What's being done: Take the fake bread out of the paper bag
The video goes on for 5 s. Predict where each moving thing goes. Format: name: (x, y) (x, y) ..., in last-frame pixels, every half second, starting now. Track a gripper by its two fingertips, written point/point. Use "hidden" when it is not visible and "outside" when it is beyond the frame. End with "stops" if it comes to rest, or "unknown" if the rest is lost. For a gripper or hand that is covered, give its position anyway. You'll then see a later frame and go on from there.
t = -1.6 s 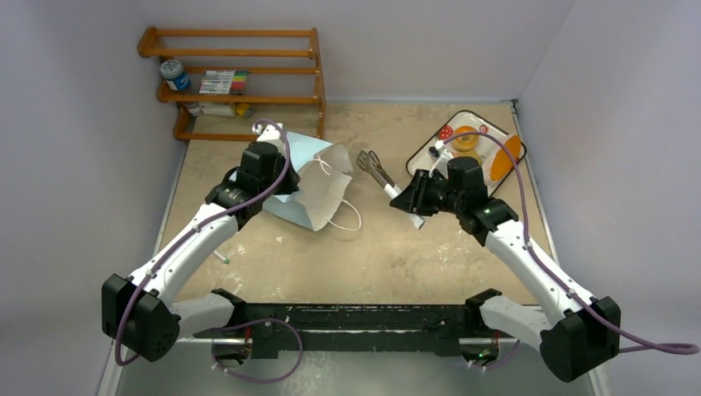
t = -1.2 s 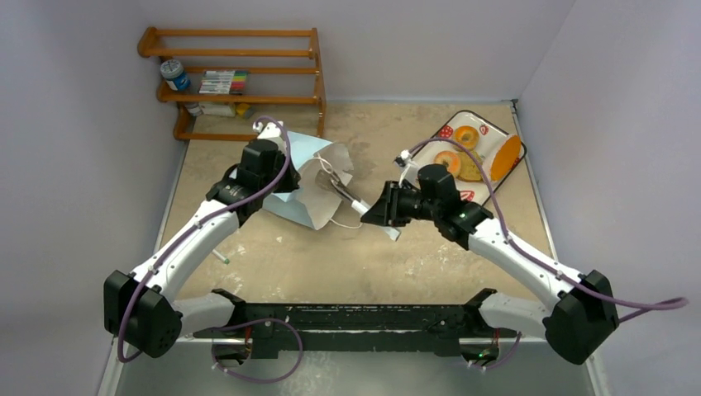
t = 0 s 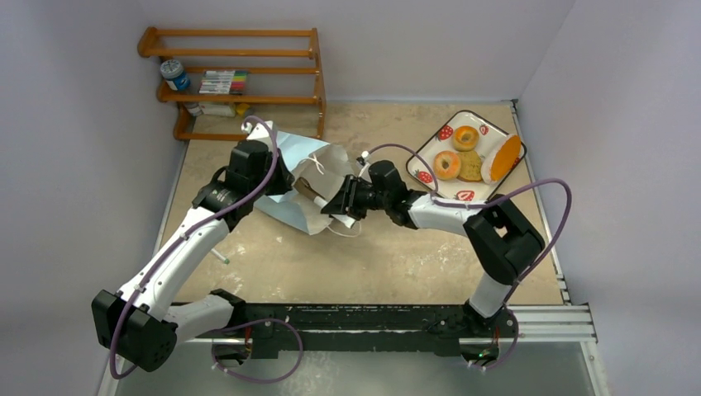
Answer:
light blue paper bag: (297, 183) (294, 182) (291, 182) (287, 179) (279, 177) (265, 178) stops
metal tongs with white handle: (320, 201) (312, 194) (304, 188) (312, 192) (324, 196) (340, 199) (340, 206) (336, 207) (333, 212) (331, 215) (329, 217)
robot's left gripper: (292, 177)/(294, 177) (296, 183)/(297, 183) (296, 183)/(297, 183) (291, 179)/(292, 179) (279, 174)/(280, 173) (274, 177)/(275, 177) (276, 177)/(277, 176) stops
robot's right gripper: (323, 211)/(329, 214) (312, 197)/(318, 200) (306, 198)/(311, 201) (311, 204)/(317, 207) (325, 205)/(331, 208) (342, 211)/(347, 213) (342, 217)/(348, 220) (336, 218)/(342, 221) (335, 221)/(342, 224) (333, 224)/(340, 227) (332, 227)/(339, 230)

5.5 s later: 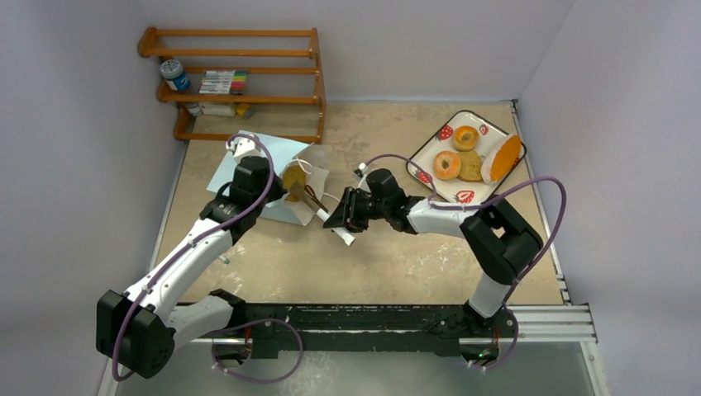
light blue paper bag: (267, 178) (267, 176) (263, 176) (259, 175) (262, 170) (268, 171) (270, 172) (272, 172) (274, 172) (279, 174) (285, 178)
metal tongs with white handle: (322, 213) (318, 213) (328, 212) (339, 211) (387, 194) (460, 165) (466, 174) (465, 178) (462, 180) (430, 184) (390, 189)
fake bread slice: (294, 183) (294, 181) (303, 175) (313, 168) (382, 146) (487, 127) (483, 154) stops
robot's left gripper: (280, 181)/(282, 180) (282, 182)/(283, 182) (281, 182)/(282, 182) (275, 174)/(276, 174) (282, 166)/(283, 165) (286, 167)/(287, 166) (288, 168)/(289, 167) (289, 168)/(290, 167) (290, 167)/(291, 166) (292, 168)/(293, 167) (295, 174)/(296, 173)
robot's right gripper: (325, 225)/(331, 228) (318, 227)/(325, 230) (321, 225)/(323, 226) (338, 225)/(341, 226) (379, 206)/(382, 208) (448, 175)/(451, 178) (451, 181)/(456, 190) (452, 179)/(458, 188) (455, 186)/(461, 195) (453, 189)/(458, 197) (393, 197)/(399, 202)

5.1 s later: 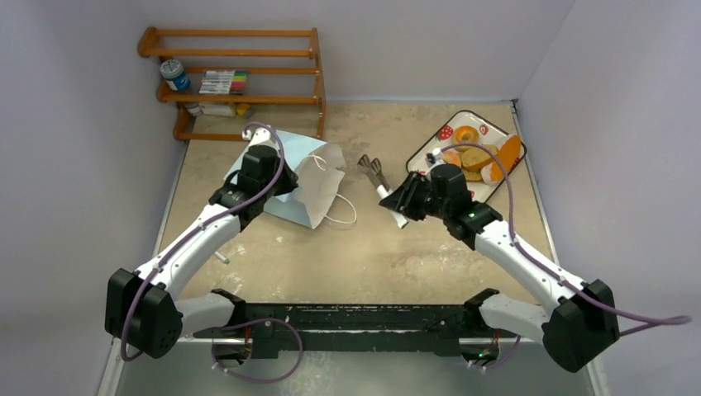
light blue paper bag: (286, 178) (286, 186) (287, 193) (283, 199) (276, 203) (274, 203) (272, 203) (270, 202) (267, 201) (265, 202) (263, 204)
metal tongs with white handle: (382, 190) (355, 206) (328, 221) (313, 228) (301, 231) (295, 230) (290, 225) (293, 226) (300, 231) (299, 231) (294, 230)
robot's left gripper: (295, 176)/(297, 176) (292, 183)/(293, 183) (284, 192)/(285, 192) (275, 206)/(276, 205) (276, 209)/(277, 209) (277, 211)/(278, 211) (277, 210)/(278, 210) (272, 208)/(273, 208) (269, 200)/(270, 200) (271, 205)/(272, 204) (272, 208)/(273, 208)
robot's right gripper: (382, 202)/(388, 206) (342, 228)/(348, 229) (325, 239)/(331, 239) (314, 244)/(319, 244) (303, 241)/(308, 242) (295, 236)/(300, 236) (289, 232)/(294, 233) (296, 238)/(300, 238) (306, 243)/(309, 243) (294, 233)/(298, 233) (292, 241)/(299, 241)

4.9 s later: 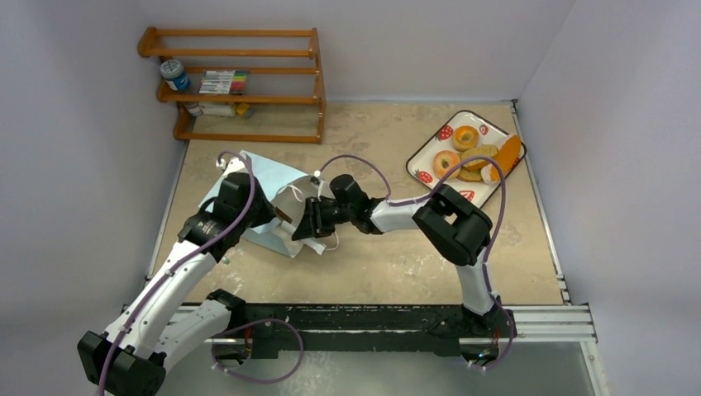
metal tongs with white handle: (294, 229) (292, 234) (285, 233) (282, 235) (290, 235) (308, 230) (319, 228) (322, 228) (322, 230) stops
robot's left gripper: (272, 208)/(273, 207) (272, 210)/(273, 209) (272, 209)/(273, 209) (271, 211)/(272, 210) (270, 213)/(271, 212) (274, 212)/(275, 212) (309, 204)/(310, 204) (304, 205)/(305, 205) (299, 210)/(301, 211) (293, 207)/(300, 207) (251, 202)/(267, 193)
robot's right gripper: (293, 239)/(299, 239) (293, 249)/(301, 248) (282, 245)/(289, 244) (281, 246)/(284, 246) (292, 249)/(294, 249) (316, 231)/(318, 231) (324, 223)/(333, 221) (318, 236)/(334, 226) (325, 238)/(342, 228) (321, 239)/(328, 233) (325, 239)/(330, 235)

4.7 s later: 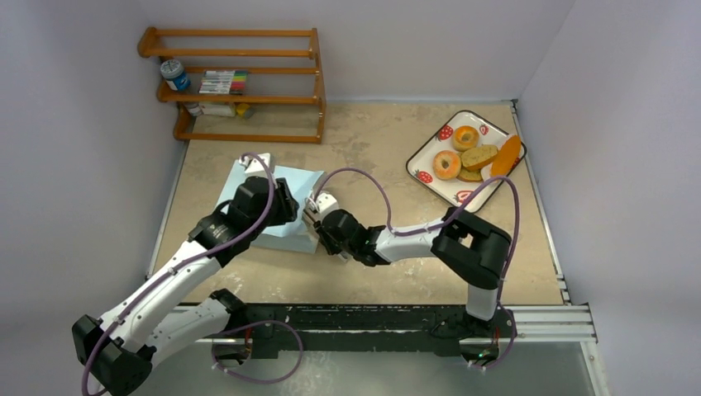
light blue paper bag: (269, 207) (273, 210) (272, 211) (270, 212) (268, 212) (270, 208) (267, 216) (259, 239) stops
metal tongs with white handle: (322, 232) (321, 235) (317, 237) (315, 237) (314, 237) (319, 237) (323, 237) (324, 240) (335, 251) (337, 255) (328, 260)
robot's left gripper: (284, 205)/(297, 204) (236, 207)/(250, 195) (228, 238)/(238, 222) (237, 241)/(245, 225) (244, 238)/(245, 237) (249, 223)/(250, 222) (231, 200)/(232, 199) (237, 195)/(238, 194) (244, 197)/(245, 196) (246, 198)/(247, 197) (240, 201)/(244, 197)
robot's right gripper: (323, 239)/(328, 235) (323, 239)/(328, 235) (316, 243)/(321, 239) (315, 241)/(320, 237) (315, 242)/(320, 238) (320, 240)/(325, 236) (326, 240)/(331, 237) (329, 246)/(334, 242) (332, 252)/(340, 247) (338, 260)/(344, 255) (334, 267)/(340, 261)

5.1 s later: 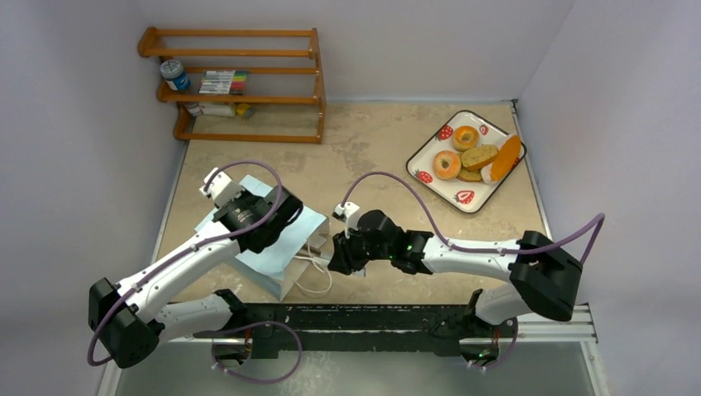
light blue paper bag: (263, 235) (254, 228) (253, 222) (252, 217) (253, 212) (257, 202) (259, 196) stops
metal tongs with white handle: (325, 261) (314, 255) (312, 248) (309, 240) (315, 240) (323, 256) (326, 262) (321, 253) (313, 240) (310, 235) (325, 241)
robot's left gripper: (239, 202)/(243, 197) (242, 206)/(246, 202) (233, 210)/(237, 206) (230, 214)/(234, 210) (241, 207)/(244, 203) (234, 198)/(235, 195) (238, 186)/(241, 181) (228, 180)/(233, 169) (222, 184)/(227, 171) (224, 200)/(230, 187) (227, 204)/(234, 190)
robot's right gripper: (329, 267)/(335, 261) (316, 262)/(324, 256) (301, 249)/(310, 243) (305, 248)/(312, 243) (319, 248)/(326, 243) (328, 267)/(335, 263) (332, 271)/(339, 268) (324, 265)/(330, 262) (316, 251)/(322, 248) (313, 246)/(319, 243) (327, 255)/(334, 252)

